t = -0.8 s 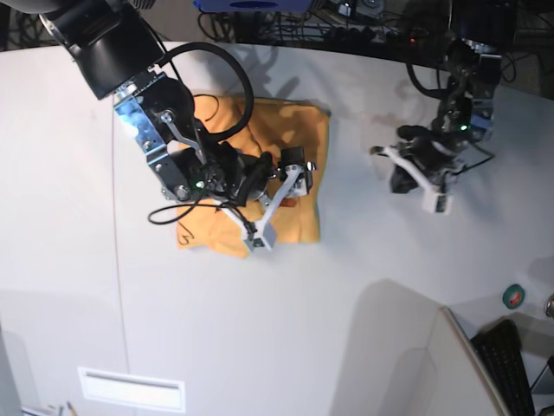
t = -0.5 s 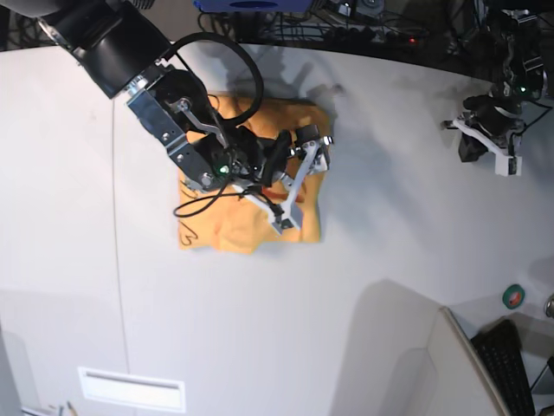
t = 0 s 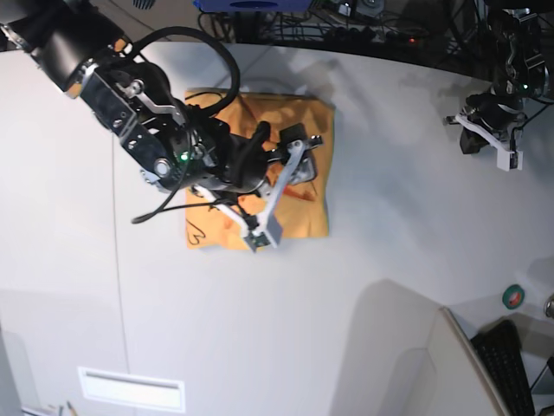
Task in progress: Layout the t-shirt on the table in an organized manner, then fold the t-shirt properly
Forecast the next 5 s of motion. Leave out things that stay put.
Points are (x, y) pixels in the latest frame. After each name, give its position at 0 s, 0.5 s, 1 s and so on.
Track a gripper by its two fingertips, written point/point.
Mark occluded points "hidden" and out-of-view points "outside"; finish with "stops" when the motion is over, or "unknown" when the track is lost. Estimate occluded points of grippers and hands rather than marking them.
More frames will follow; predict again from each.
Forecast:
orange t-shirt: (258, 169) (258, 169) (258, 169) (258, 169) (258, 169) (258, 169) (258, 169) (258, 169) (258, 169) (258, 169) (269, 160)
robot's left gripper: (465, 153)/(465, 153) (465, 153)/(465, 153) (465, 153)/(465, 153) (466, 153)/(466, 153) (466, 153)/(466, 153) (477, 152)/(477, 152) (476, 153)/(476, 153) (475, 154)/(475, 154) (396, 189)/(396, 189) (347, 177)/(300, 170) (312, 171)/(306, 170)
robot's right gripper: (312, 181)/(272, 192) (206, 211)/(205, 211) (272, 138)/(271, 138) (270, 148)/(270, 148) (315, 115)/(314, 116) (238, 198)/(238, 198) (304, 242)/(304, 242) (290, 227)/(290, 227) (177, 226)/(176, 226) (107, 202)/(107, 202) (105, 194)/(105, 194)

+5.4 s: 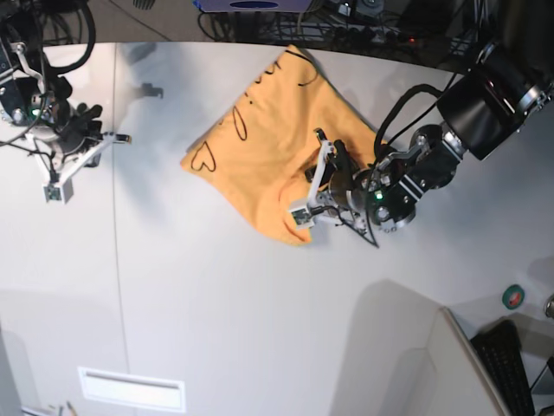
orange t-shirt: (284, 149) (234, 171) (222, 172) (219, 172) (218, 172) (218, 168) stops
robot's left gripper: (314, 181)/(312, 175) (239, 210)/(238, 203) (228, 208)/(229, 201) (209, 223)/(210, 195) (204, 275)/(201, 268) (261, 142)/(261, 142) (256, 137)/(256, 137) (370, 66)/(370, 66) outside outside outside
robot's right gripper: (95, 170)/(94, 170) (75, 145)/(75, 145) (74, 152)/(73, 152) (74, 154)/(74, 154) (99, 163)/(99, 163) (160, 130)/(160, 130) (148, 142)/(147, 142) (140, 14)/(140, 14) outside outside outside

